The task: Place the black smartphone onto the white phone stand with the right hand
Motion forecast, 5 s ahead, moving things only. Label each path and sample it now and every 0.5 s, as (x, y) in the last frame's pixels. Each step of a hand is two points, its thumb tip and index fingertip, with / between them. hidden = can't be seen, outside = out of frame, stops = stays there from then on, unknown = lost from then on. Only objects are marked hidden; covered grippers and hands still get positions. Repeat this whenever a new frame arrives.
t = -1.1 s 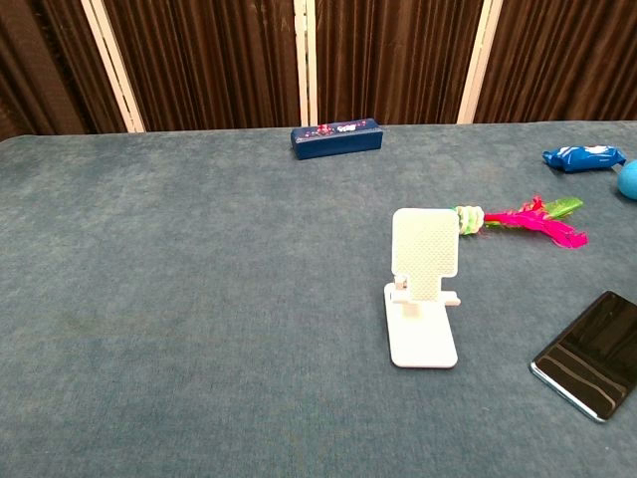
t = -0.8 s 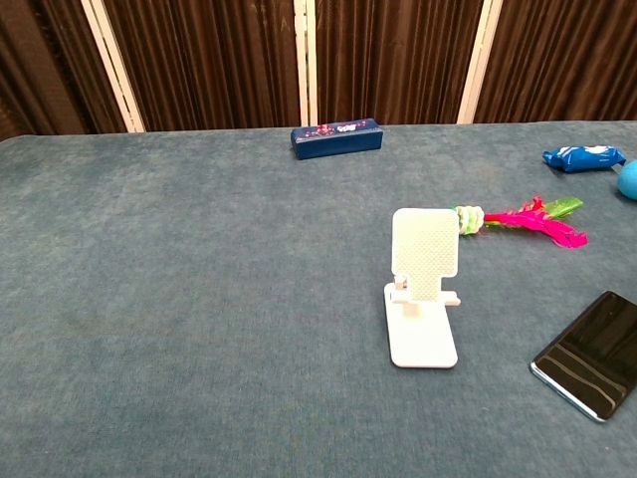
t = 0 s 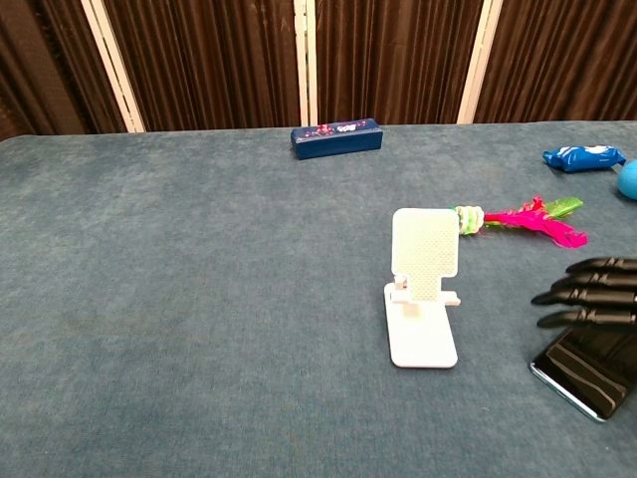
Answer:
black smartphone: (603, 355) (603, 355) (603, 355) (608, 325) (617, 275) (546, 184) (488, 186) (455, 197) (445, 209) (437, 219) (418, 217)
right robot hand: (635, 337)/(538, 324) (633, 339)/(524, 328) (629, 349)/(525, 334) (632, 329)/(542, 317) (635, 289)/(557, 278) (579, 209)/(480, 207) (514, 219)/(429, 225) (481, 232)/(397, 240) (473, 242)/(391, 253) (468, 252)/(385, 263) (462, 254)/(370, 266)

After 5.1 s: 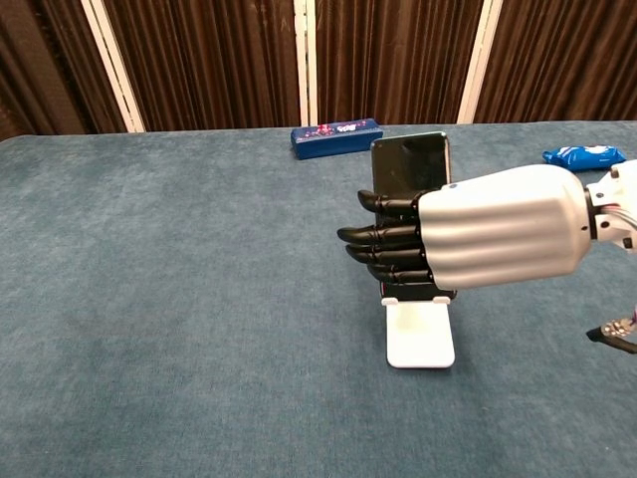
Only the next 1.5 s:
black smartphone: (414, 217) (433, 220) stops
right robot hand: (461, 255)/(367, 267) (472, 250)/(372, 260) (522, 202)/(405, 210) outside

